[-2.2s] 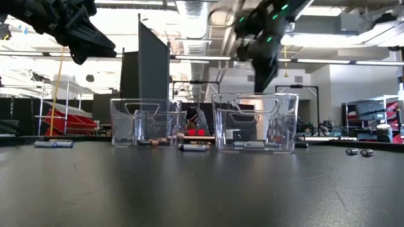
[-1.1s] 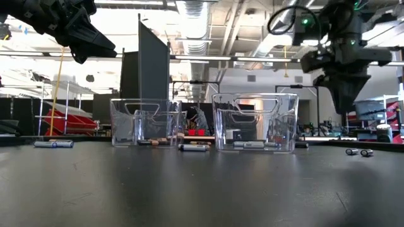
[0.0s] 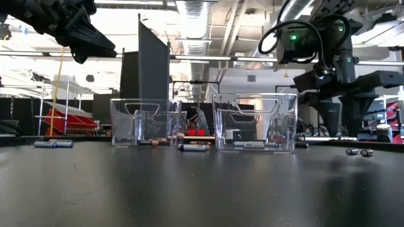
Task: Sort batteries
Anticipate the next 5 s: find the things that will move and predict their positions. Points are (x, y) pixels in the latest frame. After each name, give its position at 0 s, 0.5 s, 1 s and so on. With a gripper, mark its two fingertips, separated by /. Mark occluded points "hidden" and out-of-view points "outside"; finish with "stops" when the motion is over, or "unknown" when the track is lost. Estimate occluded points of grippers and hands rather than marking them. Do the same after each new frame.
silver and blue battery: (352, 151) (352, 151) (347, 151) (345, 151) (346, 137) (332, 97) (287, 76) (242, 108) (242, 120) (243, 131) (244, 143)
right gripper: (333, 137)/(353, 137) (340, 151)/(359, 152) (342, 153)/(352, 159) (342, 152)/(350, 155) (344, 138)/(350, 141) (330, 98)/(335, 100) (287, 74)/(290, 75) (241, 108)/(244, 108) (241, 120)/(245, 120) (241, 131)/(245, 131) (242, 143)/(246, 143)

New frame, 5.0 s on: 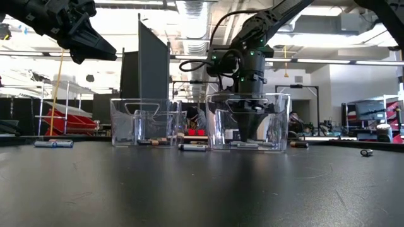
right gripper: (242, 143)/(246, 143) (241, 142)/(248, 143) (241, 137)/(248, 138) (239, 109)/(245, 109) (252, 61)/(256, 62) (314, 50)/(317, 51) (340, 69)/(350, 63) (355, 110)/(382, 105) (356, 143)/(385, 144) (358, 154)/(377, 157) (362, 152)/(371, 154)

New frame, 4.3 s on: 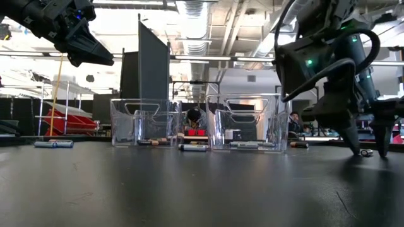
black and copper battery: (367, 153) (361, 152) (369, 149) (361, 104) (273, 69) (186, 35) (157, 93) (154, 118) (153, 133) (153, 142) (153, 142)
left gripper: (113, 64)/(113, 56) (113, 64)/(112, 57) (113, 64)/(112, 57) (113, 64)/(112, 57) (113, 63)/(113, 56) (114, 63)/(113, 55) (111, 66)/(111, 59) (108, 70)/(108, 63) (107, 71)/(107, 64) stops
right gripper: (357, 154)/(383, 157) (360, 153)/(368, 156) (366, 150)/(376, 151) (360, 105)/(367, 107) (272, 70)/(277, 72) (184, 35)/(188, 37) (155, 93)/(159, 94) (151, 117)/(157, 118) (152, 116)/(159, 117) (180, 112)/(187, 113) (225, 106)/(232, 108)

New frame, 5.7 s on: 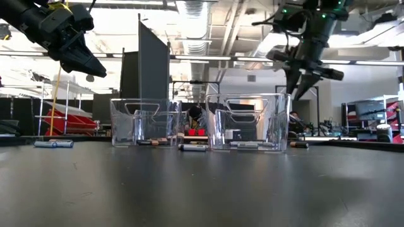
black and copper battery: (153, 142) (153, 142) (153, 142) (153, 142) (153, 142) (153, 142) (153, 142) (153, 141) (153, 141) (152, 134) (150, 116)
clear plastic bin with black batteries: (146, 122) (146, 122) (146, 122) (146, 122) (146, 122) (146, 122) (146, 122) (147, 122) (148, 121) (149, 114) (145, 95)
left gripper: (105, 76)/(105, 70) (107, 75)/(107, 71) (107, 75)/(109, 71) (107, 81)/(116, 75) (124, 86)/(134, 83) (127, 101)/(136, 102) (127, 122)/(137, 122) (127, 131)/(136, 131) (129, 131)/(133, 131) (126, 124)/(129, 124) (119, 108)/(122, 108)
right gripper: (288, 98)/(295, 101) (290, 105)/(297, 107) (289, 105)/(295, 107) (281, 101)/(287, 104) (281, 102)/(286, 104) (282, 102)/(286, 104) (283, 103)/(286, 104) (282, 102)/(285, 103) (280, 101)/(283, 102) stops

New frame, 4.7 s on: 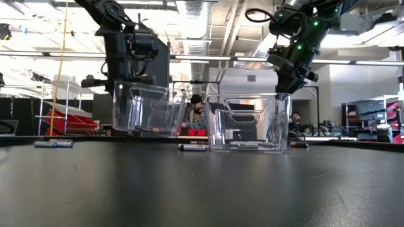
black and copper battery: (151, 130) (148, 109) (128, 105) (91, 122) (70, 144) (72, 157) (69, 157) stops
clear plastic bin with black batteries: (148, 109) (142, 87) (118, 72) (95, 75) (83, 84) (83, 93) stops
left gripper: (124, 120)/(126, 120) (115, 100)/(118, 100) (87, 94)/(92, 94) (40, 112)/(47, 112) (12, 125)/(22, 125) (8, 123)/(30, 122) (14, 111)/(45, 108) (48, 86)/(70, 83) (83, 62)/(96, 57) (107, 66)/(114, 63) (113, 67)/(118, 64)
right gripper: (278, 99)/(281, 100) (278, 99)/(281, 100) (282, 103)/(285, 104) (285, 104)/(288, 105) (287, 104)/(290, 106) (288, 105)/(291, 106) (291, 102)/(295, 103) (299, 95)/(305, 97) (307, 89)/(314, 91) (294, 92)/(309, 97) (266, 102)/(286, 109)

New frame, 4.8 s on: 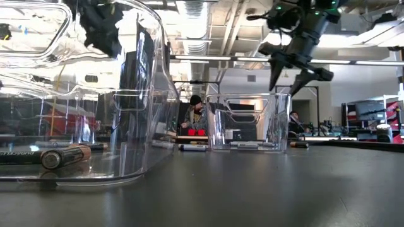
silver and blue battery: (244, 144) (244, 144) (243, 144) (243, 143) (250, 132) (269, 123) (296, 135) (323, 147) (324, 162) (324, 169) (328, 170)
clear plastic bin with silver batteries: (248, 122) (248, 122) (248, 122) (249, 121) (260, 107) (282, 89) (304, 87) (327, 86) (330, 94) (329, 99) (329, 100)
left gripper: (114, 58)/(119, 54) (112, 81)/(116, 78) (114, 80)/(117, 78) (115, 80)/(119, 77) (115, 79)/(118, 77) (114, 81)/(117, 78) (111, 84)/(115, 81) (108, 87)/(112, 84) (107, 88)/(110, 85) stops
right gripper: (270, 90)/(288, 98) (261, 120)/(283, 125) (266, 123)/(281, 126) (273, 129)/(277, 130) (282, 118)/(285, 119) (308, 109)/(311, 109) (344, 117)/(348, 117) (379, 125)/(385, 125) (389, 131)/(396, 131) (386, 115)/(398, 116) (379, 84)/(400, 87)

